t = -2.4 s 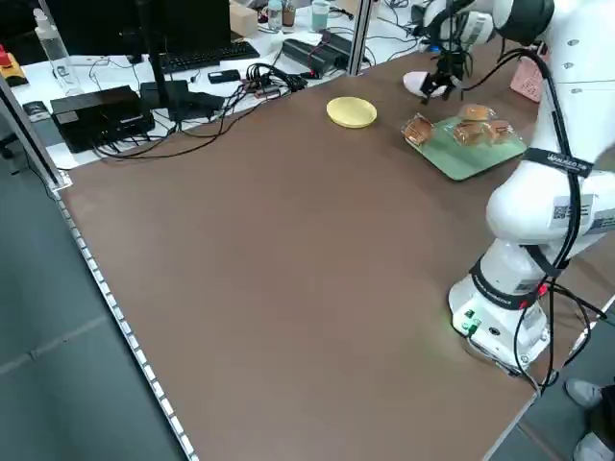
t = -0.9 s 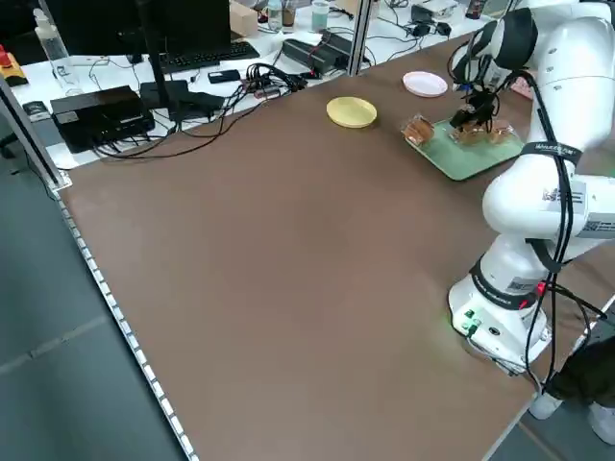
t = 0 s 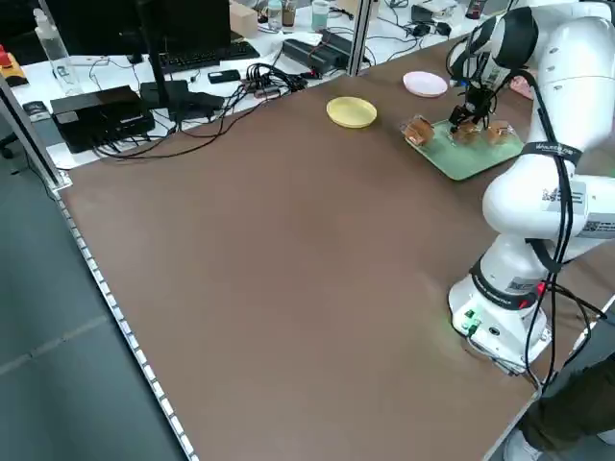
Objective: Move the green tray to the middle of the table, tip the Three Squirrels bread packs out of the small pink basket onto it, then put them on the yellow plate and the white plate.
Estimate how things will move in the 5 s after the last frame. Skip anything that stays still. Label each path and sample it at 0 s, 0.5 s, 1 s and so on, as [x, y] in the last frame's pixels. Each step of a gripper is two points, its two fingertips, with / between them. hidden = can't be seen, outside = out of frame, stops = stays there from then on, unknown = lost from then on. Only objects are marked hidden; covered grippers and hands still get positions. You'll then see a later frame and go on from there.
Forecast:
wrapped bread pack: [418, 131] [422, 133] [425, 135] [429, 137] stops
wrapped bread pack: [466, 133] [467, 140] [468, 147] [469, 155] [468, 158] [465, 162] [461, 162] stops
left gripper: [454, 132]/[476, 129] [456, 139]/[476, 135] [458, 146]/[477, 142] [460, 153]/[478, 149] [458, 157]/[478, 153] [454, 160]/[475, 156] [452, 142]/[473, 140] [457, 120]/[478, 118] [472, 99]/[492, 95] [482, 115]/[499, 112] [490, 130]/[505, 126]

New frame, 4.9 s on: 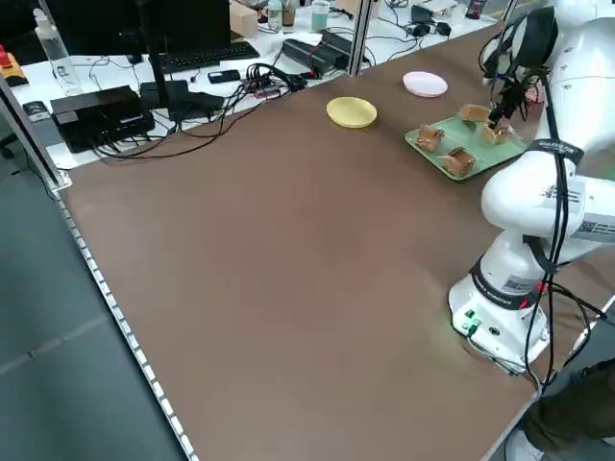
left gripper: [490, 129]/[505, 125] [490, 134]/[504, 129] [489, 137]/[504, 132] [491, 136]/[505, 132] [492, 131]/[507, 126] [493, 125]/[508, 121] [481, 113]/[497, 108] [450, 89]/[468, 85] [419, 66]/[440, 63] [390, 35]/[415, 33] [371, 20]/[400, 19]

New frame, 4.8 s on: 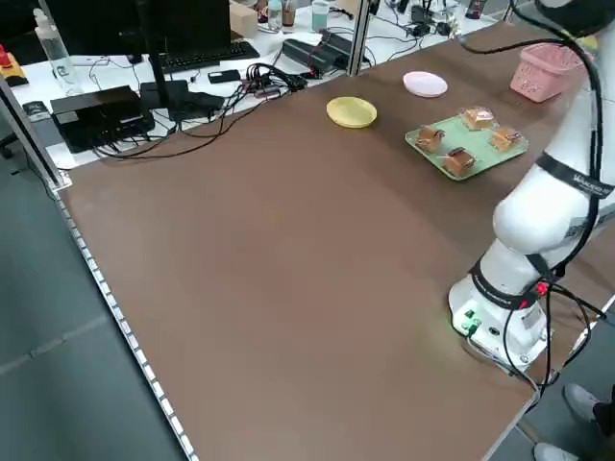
left gripper: [373, 13]/[401, 12] [368, 30]/[398, 28] [363, 46]/[395, 43] [381, 77]/[407, 72] [405, 112]/[423, 104] [420, 134]/[434, 125] [421, 139]/[438, 131] [420, 139]/[439, 132] [420, 138]/[439, 130] stops
right gripper: outside outside [405, 36]/[424, 37] [428, 54]/[447, 55] [456, 78]/[476, 76] [473, 97]/[492, 94] [470, 107]/[489, 104] [468, 113]/[487, 110] stops

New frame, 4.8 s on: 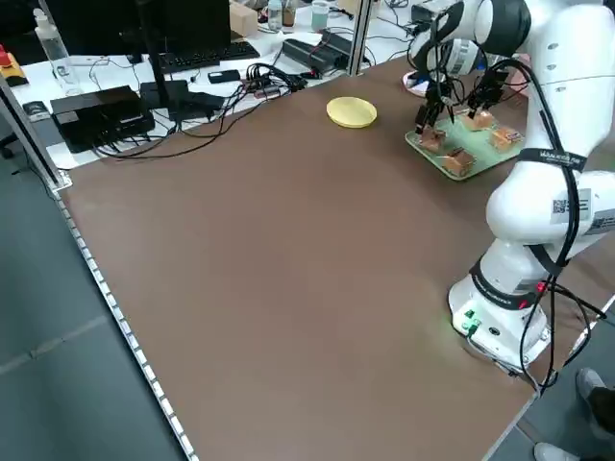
wrapped bread pack: [431, 139] [432, 140] [433, 141] [433, 141] [433, 141] [430, 134] [426, 117] [408, 105] [370, 100] [357, 103] [349, 108]
wrapped bread pack: [477, 119] [476, 113] [475, 106] [474, 100] hidden hidden hidden [427, 71] [427, 77] stops
left gripper: [418, 134]/[434, 128] [421, 137]/[436, 130] [423, 140]/[438, 133] [426, 143]/[439, 135] [425, 142]/[439, 135] [423, 135]/[436, 128] [418, 118]/[432, 111] [399, 105]/[415, 99] [360, 99]/[379, 94] [348, 100]/[368, 96] [343, 102]/[362, 99]
right gripper: [470, 117]/[483, 113] [469, 111]/[482, 107] [468, 105]/[481, 101] [467, 99]/[480, 95] [460, 85]/[472, 82] [449, 75]/[461, 72] [432, 69]/[445, 67] [422, 68]/[436, 65] [423, 71]/[436, 69] stops

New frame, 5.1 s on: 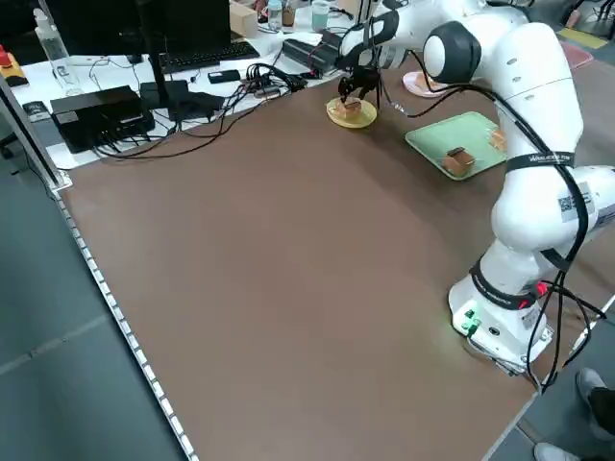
wrapped bread pack: [459, 161] [459, 161] [459, 161] [459, 161] [459, 161] [460, 162] [460, 163] [456, 160] [441, 146] [412, 118] [383, 90]
wrapped bread pack: [505, 138] [505, 138] [505, 138] [505, 139] [505, 139] [505, 139] [505, 138] hidden hidden hidden [439, 54]
left gripper: [342, 103]/[361, 100] [367, 106]/[388, 103] [393, 110]/[414, 107] [418, 125]/[440, 121] [444, 149]/[465, 143] [449, 159]/[470, 153] [450, 166]/[471, 160] [447, 165]/[467, 158] [433, 150]/[453, 143] [405, 121]/[424, 114] [376, 93]/[396, 85]
right gripper: [424, 74]/[440, 72] [453, 95]/[470, 92] [483, 116]/[500, 111] [495, 128]/[512, 124] [494, 136]/[511, 131] [494, 138]/[511, 133] [493, 140]/[510, 134] [488, 119]/[504, 114] [476, 91]/[491, 88] [456, 75]/[473, 72] [437, 58]/[455, 55]

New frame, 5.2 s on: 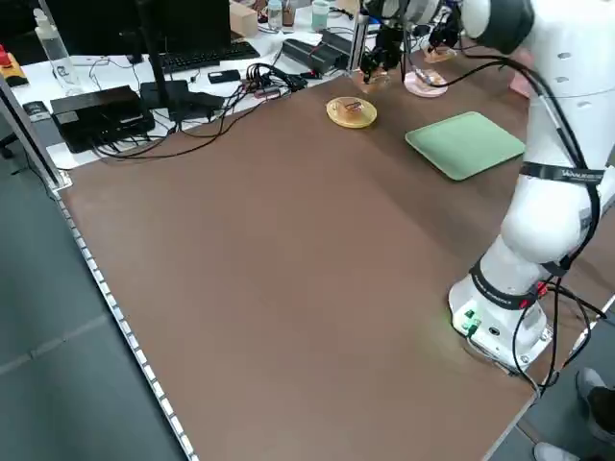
wrapped bread pack: [371, 79] [364, 81] [357, 84] [352, 88] [350, 94] stops
wrapped bread pack: [439, 54] [435, 60] [432, 66] stops
left gripper: [365, 82]/[384, 74] [357, 84]/[377, 77] [350, 87]/[369, 80] [345, 90]/[364, 84] [344, 95]/[364, 89] [343, 97]/[363, 91] [339, 94]/[362, 89] [348, 65]/[367, 62] outside outside outside
right gripper: [430, 52]/[448, 49] [427, 57]/[444, 55] [424, 63]/[440, 61] [422, 66]/[438, 65] [421, 67]/[439, 65] [421, 66]/[440, 64] [420, 62]/[441, 61] [413, 37]/[434, 36] outside outside outside

